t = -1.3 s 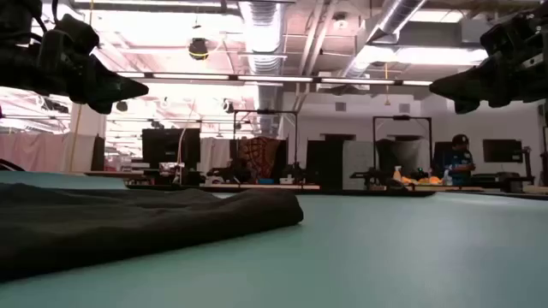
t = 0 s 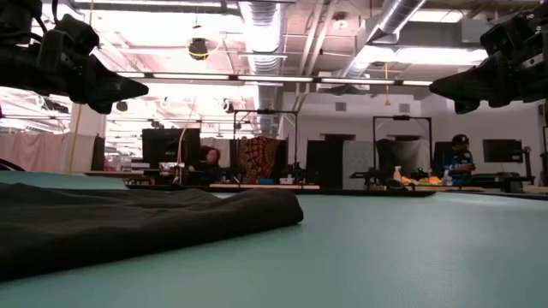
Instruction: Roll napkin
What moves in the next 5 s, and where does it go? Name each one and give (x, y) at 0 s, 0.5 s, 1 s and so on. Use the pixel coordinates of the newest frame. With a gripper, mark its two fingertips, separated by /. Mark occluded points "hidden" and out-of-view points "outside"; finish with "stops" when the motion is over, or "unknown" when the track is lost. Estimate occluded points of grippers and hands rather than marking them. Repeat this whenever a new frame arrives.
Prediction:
black cloth napkin: (107, 219) (107, 219) (107, 219) (107, 219) (107, 219) (107, 219) (107, 219) (107, 219) (114, 220) (120, 221) (146, 218)
robot's left gripper: (145, 86)/(145, 86) (145, 86)/(145, 86) (145, 85)/(145, 85) (144, 85)/(144, 85) (134, 23)/(134, 23) (154, 25)/(154, 23) (161, 67)/(155, 55) (148, 84)/(144, 75) (145, 88)/(140, 80) (145, 89)/(141, 80) (148, 85)/(144, 76)
robot's right gripper: (431, 89)/(427, 92) (431, 89)/(427, 92) (431, 89)/(427, 92) (431, 82)/(426, 86) (436, 23)/(430, 29) (402, 45)/(399, 51) (306, 67)/(309, 79) (210, 125)/(221, 131) (185, 188)/(198, 189) (193, 198)/(198, 198) (245, 162)/(245, 162)

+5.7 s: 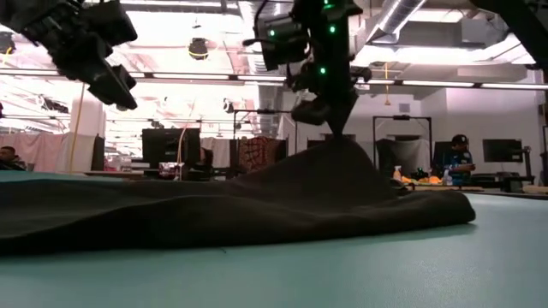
black cloth napkin: (223, 205) (210, 214) (210, 214) (210, 214) (210, 214) (210, 214) (211, 215) (211, 216) (210, 216) (208, 216) (205, 216)
robot's left gripper: (135, 104)/(126, 94) (123, 80)/(105, 68) (72, 19)/outside (29, 36)/outside (34, 60)/outside (35, 57)/outside (41, 58)/outside (42, 59)/outside (42, 59)/outside (42, 59)/outside (49, 61)/(3, 38)
robot's right gripper: (339, 134)/(341, 132) (342, 108)/(347, 101) (377, 37)/(371, 47) (402, 125)/(396, 135) (406, 150)/(402, 159) (389, 215)/(389, 218) (393, 214)/(393, 215) (381, 172)/(381, 174) (405, 178)/(403, 189) (429, 213)/(423, 221) (419, 217)/(418, 217)

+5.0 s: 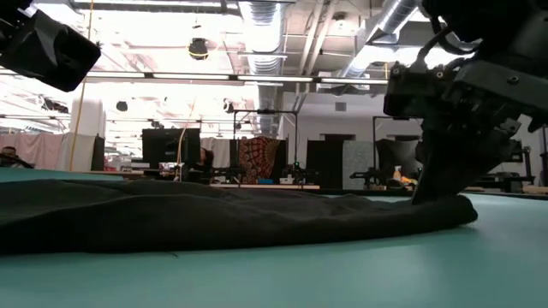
black cloth napkin: (205, 216) (207, 216) (207, 216) (208, 217) (211, 217) (209, 216) (206, 214) (205, 214) (205, 215) (205, 211) (204, 168)
robot's left gripper: (49, 61)/(3, 38) (60, 63)/(19, 41) (69, 64)/(30, 44) (71, 66)/(34, 46) (71, 67)/(34, 47) outside outside outside outside outside (42, 76)/(42, 76)
robot's right gripper: (419, 217)/(418, 217) (405, 167)/(403, 169) (377, 149)/(359, 158) (365, 221)/(346, 215) (367, 200)/(362, 199) (360, 191)/(359, 190) (360, 191)/(359, 190) (360, 191)/(359, 191) (361, 191)/(359, 191) (341, 175)/(340, 175) (299, 90)/(299, 90)

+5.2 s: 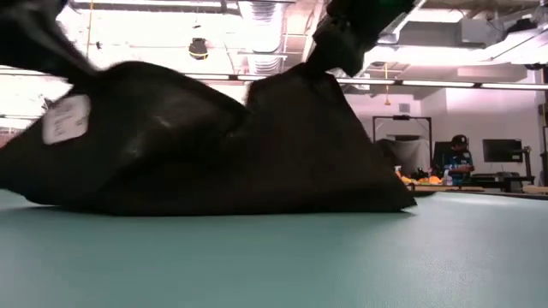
black cloth napkin: (203, 147) (221, 140) (238, 130) (248, 120) (239, 110) (218, 94) (248, 98) (258, 105) (255, 114) (257, 124) (263, 151)
robot's left gripper: (105, 77)/(105, 77) (161, 44)/(161, 44) (152, 29)/(152, 29) outside outside outside outside outside (131, 35)/(131, 35) (112, 29)/(111, 29) (128, 89)/(128, 89)
robot's right gripper: (302, 75)/(303, 74) (312, 71)/(313, 70) (309, 43)/(310, 42) outside outside outside outside outside outside outside (362, 74)/(363, 74)

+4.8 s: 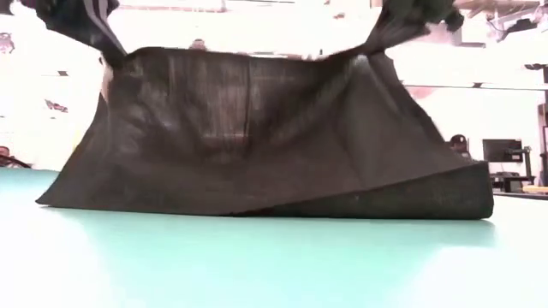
black cloth napkin: (259, 141) (267, 166) (295, 154) (294, 162) (290, 168) (286, 175) (283, 181) (281, 186) (257, 192) (242, 197) (252, 203)
robot's left gripper: (129, 59)/(129, 59) (146, 70)/(146, 70) (149, 59)/(149, 59) (151, 60)/(151, 60) (164, 93)/(164, 93) (171, 124)/(171, 124) (178, 123)/(178, 123) (179, 128)/(179, 128) (173, 137)/(173, 137) (172, 139)/(172, 140) (172, 131)/(170, 141)
robot's right gripper: (363, 50)/(364, 51) (382, 73)/(382, 73) (416, 5)/(417, 7) (399, 30)/(400, 31) (394, 106)/(395, 106) (409, 147)/(411, 146) (412, 150)/(413, 148) (406, 152)/(411, 149) (402, 154)/(413, 147) (375, 153)/(387, 145) (354, 154)/(365, 148)

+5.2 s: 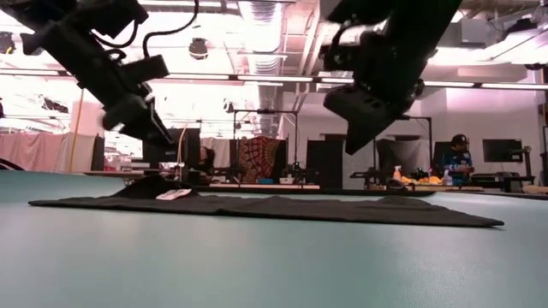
robot's left gripper: (173, 137)/(172, 144) (176, 151)/(171, 157) (169, 190)/(169, 190) (172, 169)/(172, 169) (173, 156)/(173, 157) (172, 115)/(167, 110) (155, 117)/(148, 114) (176, 147)/(169, 146) (189, 144)/(184, 144) (200, 140)/(198, 140) (207, 143)/(206, 143)
robot's right gripper: (350, 153)/(360, 145) (330, 140)/(334, 132) (328, 143)/(333, 136) (329, 144)/(335, 137) (327, 143)/(331, 136) (286, 134)/(285, 129) (278, 127)/(275, 127) (266, 179)/(265, 172) (278, 157)/(269, 151) (286, 165)/(276, 160) (273, 189)/(261, 184)

